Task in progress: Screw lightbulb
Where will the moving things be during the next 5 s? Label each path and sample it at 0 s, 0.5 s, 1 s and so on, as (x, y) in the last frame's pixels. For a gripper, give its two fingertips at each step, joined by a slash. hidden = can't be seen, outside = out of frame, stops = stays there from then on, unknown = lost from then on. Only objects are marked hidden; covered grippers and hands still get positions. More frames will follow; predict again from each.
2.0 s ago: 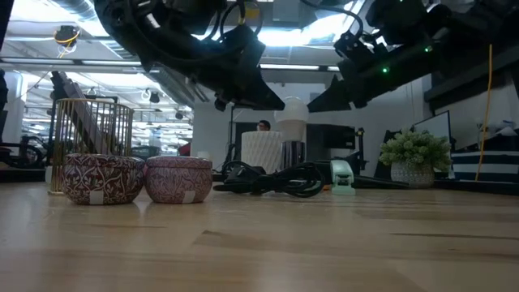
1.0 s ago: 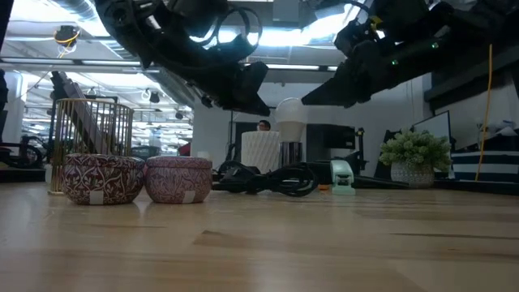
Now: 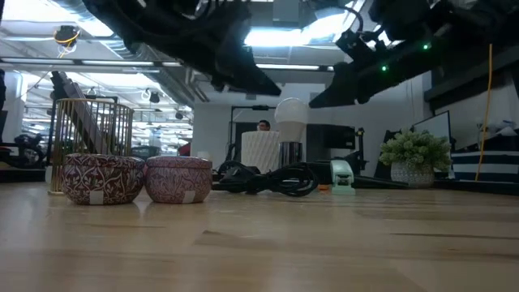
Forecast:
robot's left gripper: (278, 91)/(278, 91) (277, 114)/(277, 114) (269, 117)/(269, 117) (263, 119)/(263, 119) (269, 84)/(269, 84) (282, 103)/(282, 103) (275, 110)/(275, 110) (266, 115)/(266, 115) (264, 105)/(264, 105) (269, 81)/(269, 81) (277, 104)/(277, 104)
robot's right gripper: (310, 104)/(310, 104) (305, 112)/(305, 112) (304, 111)/(304, 111) (303, 102)/(303, 102) (311, 82)/(311, 82) (300, 110)/(300, 110) (298, 111)/(298, 111) (297, 109)/(297, 109) (297, 89)/(297, 89) (306, 78)/(306, 78) (299, 113)/(299, 113)

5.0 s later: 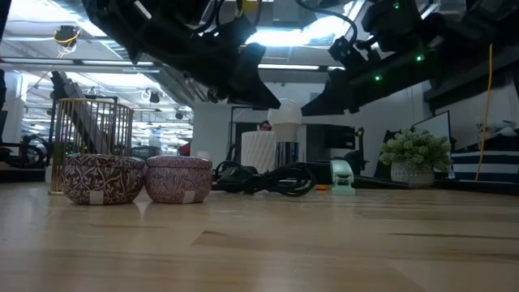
bundled black power cord: (263, 179) (262, 179) (259, 179) (259, 179) (259, 179) (259, 179) (259, 179) (259, 179) (257, 179) (254, 179) (249, 179)
robot's left gripper: (277, 103)/(277, 103) (276, 108)/(276, 108) (266, 113)/(266, 113) (258, 120)/(258, 120) (254, 82)/(254, 82) (234, 88)/(234, 88) (248, 78)/(248, 78) (274, 105)/(274, 105) (270, 112)/(270, 112) (263, 116)/(263, 116) (259, 105)/(259, 105)
robot's right gripper: (299, 112)/(299, 112) (297, 111)/(297, 111) (297, 112)/(297, 112) (297, 109)/(297, 109) (293, 66)/(293, 66) (299, 56)/(299, 56) (306, 79)/(306, 79) (303, 116)/(303, 116) (298, 116)/(298, 116) (295, 114)/(295, 114) (292, 95)/(292, 95)

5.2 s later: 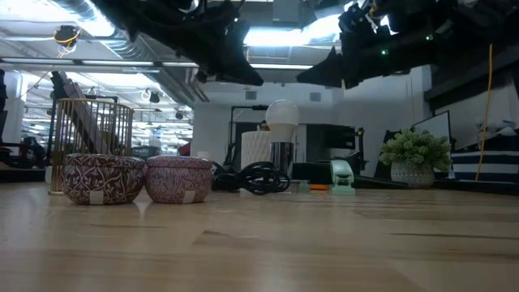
white lightbulb: (282, 119) (282, 119) (282, 119) (282, 119) (282, 119) (282, 119) (280, 119) (280, 119) (281, 119) (291, 118) (298, 117)
chrome lamp socket: (281, 163) (281, 163) (281, 163) (281, 163) (281, 163) (281, 163) (280, 163) (280, 163) (281, 163) (290, 163) (298, 164)
bundled black power cord: (247, 178) (247, 178) (247, 178) (247, 178) (247, 178) (247, 178) (247, 178) (250, 179) (258, 179) (279, 180) (297, 181)
robot's left gripper: (261, 82)/(261, 82) (262, 81)/(262, 81) (262, 81)/(262, 81) (261, 83)/(261, 83) (267, 57)/(267, 57) (248, 94)/(248, 94) (263, 114)/(263, 114) (269, 117)/(269, 117) (270, 116)/(270, 116) (273, 116)/(273, 116) (274, 107)/(274, 107)
robot's right gripper: (297, 79)/(297, 79) (300, 90)/(300, 90) (300, 88)/(300, 88) (298, 82)/(298, 82) (297, 19)/(297, 19) (297, 76)/(298, 76) (294, 108)/(294, 108) (296, 111)/(296, 111) (297, 112)/(297, 112) (301, 117)/(301, 117) (299, 105)/(299, 105)

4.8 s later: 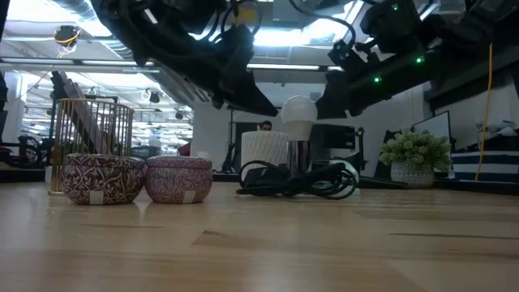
robot's left gripper: (274, 112)/(274, 112) (271, 92)/(271, 92) (278, 106)/(278, 106) (281, 111)/(281, 111) (285, 106)/(285, 106) (294, 74)/(294, 74) (280, 97)/(280, 97) (284, 109)/(284, 109) (288, 107)/(288, 107) (289, 104)/(289, 104) (293, 76)/(293, 76)
robot's right gripper: (301, 117)/(301, 117) (306, 75)/(306, 75) (315, 96)/(315, 96) (314, 120)/(314, 120) (315, 120)/(315, 120) (311, 94)/(311, 94) (329, 80)/(329, 80) (319, 118)/(319, 118) (318, 118)/(318, 118) (309, 98)/(309, 98) (315, 75)/(315, 75)

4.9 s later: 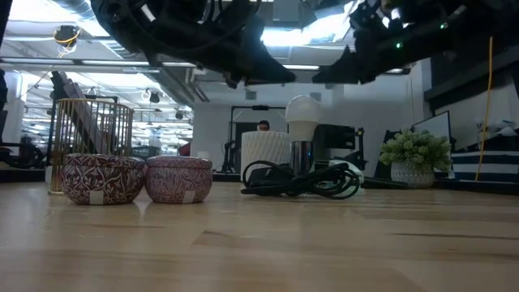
robot's left gripper: (293, 79)/(293, 79) (295, 61)/(295, 61) (280, 97)/(280, 97) (283, 118)/(283, 118) (288, 112)/(288, 112) (290, 109)/(290, 109) (290, 101)/(290, 101) (285, 78)/(285, 78) (274, 100)/(274, 100) (278, 109)/(278, 109) (282, 107)/(282, 107)
robot's right gripper: (312, 82)/(312, 82) (328, 69)/(328, 69) (325, 100)/(325, 100) (319, 113)/(319, 113) (319, 117)/(319, 117) (300, 123)/(300, 123) (299, 119)/(299, 119) (311, 90)/(311, 90) (324, 93)/(324, 93) (314, 116)/(314, 116) (311, 116)/(311, 116)

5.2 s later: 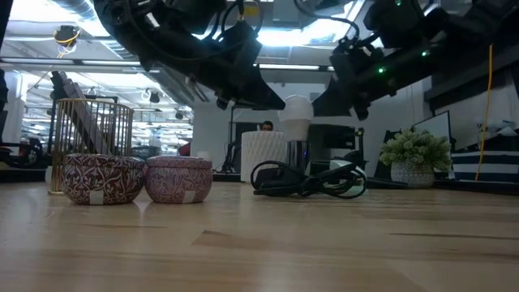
robot's left gripper: (282, 106)/(282, 106) (282, 105)/(282, 105) (282, 105)/(282, 105) (282, 104)/(282, 104) (281, 105)/(281, 105) (284, 97)/(284, 97) (278, 102)/(278, 102) (281, 104)/(281, 104) (283, 105)/(283, 105) (288, 89)/(288, 89) (274, 106)/(274, 106)
robot's right gripper: (305, 112)/(305, 112) (297, 126)/(298, 126) (307, 105)/(307, 105) (345, 89)/(345, 89) (336, 115)/(339, 124) (316, 128)/(321, 139) (303, 120)/(309, 132) (303, 122)/(310, 131) (305, 125)/(314, 133) (306, 128)/(313, 136) (304, 123)/(310, 132)

